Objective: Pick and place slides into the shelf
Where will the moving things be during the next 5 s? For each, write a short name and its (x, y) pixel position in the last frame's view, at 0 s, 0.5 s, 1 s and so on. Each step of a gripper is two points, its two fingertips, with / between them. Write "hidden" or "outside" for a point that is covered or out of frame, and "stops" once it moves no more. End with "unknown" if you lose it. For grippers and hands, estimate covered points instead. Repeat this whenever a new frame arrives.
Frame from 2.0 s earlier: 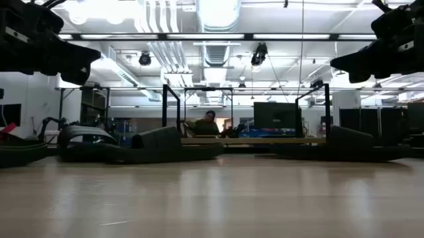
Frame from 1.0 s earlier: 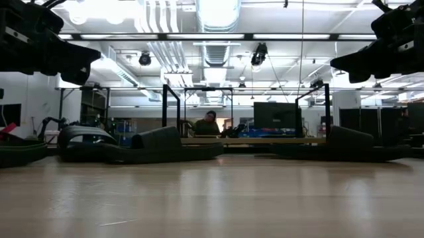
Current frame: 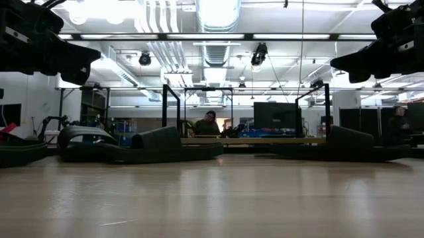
robot's left gripper: (99, 62)/(99, 62) (99, 62)/(99, 62) (99, 62)/(99, 62) (99, 62)/(99, 62) (99, 62)/(99, 62) (99, 62)/(99, 62) (105, 36)/(105, 36) (112, 21)/(106, 15) (115, 28)/(109, 23) (118, 35)/(112, 29) (119, 36)/(113, 30)
robot's right gripper: (331, 64)/(331, 64) (331, 64)/(331, 64) (331, 64)/(331, 64) (331, 64)/(331, 64) (331, 64)/(331, 64) (330, 60)/(330, 60) (325, 46)/(325, 47) (317, 28)/(312, 31) (316, 40)/(310, 44) (331, 53)/(330, 57) (362, 102)/(368, 103)

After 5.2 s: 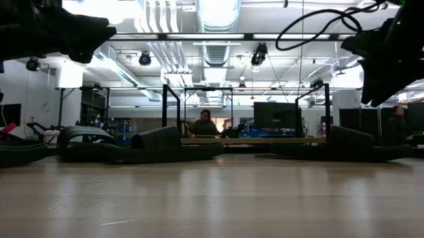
black slide sandal: (340, 147) (340, 147) (340, 147) (339, 147) (337, 145) (324, 124) (306, 91) (297, 61) (285, 30) (263, 2) (255, 1)
robot's left gripper: (119, 36)/(112, 30) (119, 36)/(112, 30) (119, 36)/(112, 30) (119, 36)/(113, 30) (119, 36)/(113, 30) (119, 37)/(113, 30) (120, 39)/(114, 33) (140, 19)/(137, 13) (175, 23)/(172, 15) (187, 15)/(183, 4) (206, 16)/outside
robot's right gripper: (364, 103)/(371, 105) (361, 111)/(380, 120) (354, 124)/(373, 136) (344, 127)/(361, 142) (340, 124)/(352, 136) (336, 119)/(336, 119) (316, 71)/(316, 71) (309, 47)/(309, 47) (298, 4)/(298, 4) outside outside

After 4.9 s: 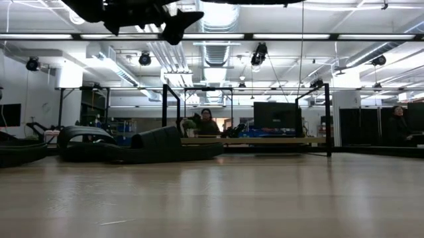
black slide sandal: (254, 1) (258, 3) (250, 3) (242, 3) (232, 5) (223, 7) (219, 8) (220, 8) (219, 8) (215, 6) (213, 3)
robot's left gripper: (203, 14)/outside (209, 6)/outside (217, 9)/outside (214, 1)/outside (200, 13)/(199, 10) (195, 17)/(194, 14) (195, 19)/(194, 16) (195, 19)/(194, 16) (194, 18)/(193, 15) (194, 18)/(193, 14) (197, 12)/(192, 2)
robot's right gripper: outside outside outside outside outside outside (285, 12)/outside (280, 0)/outside (271, 2)/outside outside outside

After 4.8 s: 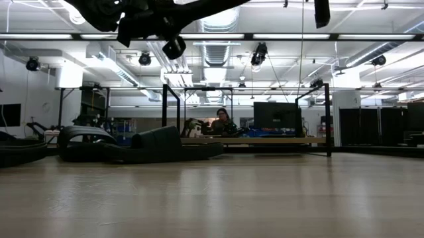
black slide sandal: (211, 5) (216, 1) (266, 6) (287, 22) (282, 34) (271, 17) (267, 8) (267, 9) (267, 11) stops
robot's left gripper: (195, 15)/(192, 8) (194, 4)/outside outside outside (186, 4)/outside outside outside (222, 2)/(220, 12) (239, 11)/(236, 21) (244, 17)/(243, 22) (244, 19)/(244, 20)
robot's right gripper: outside outside outside (296, 10)/(297, 9) (282, 36)/(283, 35) outside outside outside outside outside outside

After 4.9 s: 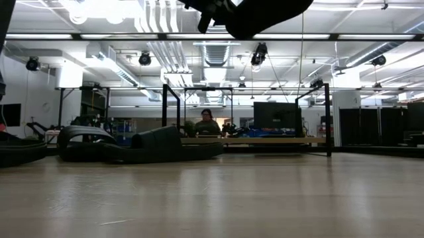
black slide sandal: (269, 11) (264, 19) (267, 18) (270, 12) (269, 5) (266, 4) (267, 5) (276, 13) (288, 37) (297, 65) (299, 86)
robot's left gripper: (245, 18)/(244, 20) (235, 30)/(235, 32) (236, 31)/(236, 33) (244, 19)/(242, 21) (250, 9)/(249, 11) outside/(253, 2) (253, 0)/(250, 6) outside outside outside outside
robot's right gripper: outside outside outside outside outside outside outside outside (300, 15)/(300, 15) (306, 48)/(306, 48) (304, 67)/(304, 67)

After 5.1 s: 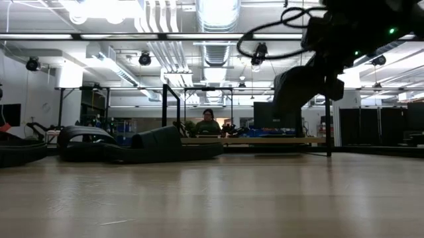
black slide sandal: (299, 90) (305, 104) (304, 112) (301, 117) (301, 122) (302, 123) (302, 123) (302, 121) (302, 122) stops
robot's right gripper: (303, 71)/(303, 71) (304, 92)/(304, 92) (307, 94)/(307, 93) (303, 104)/(303, 104) (304, 112)/(304, 112) (303, 112)/(303, 111) (303, 114)/(304, 108) (301, 107)/(303, 100) (302, 111)/(305, 101) (310, 117)/(312, 108) (302, 110)/(301, 103)

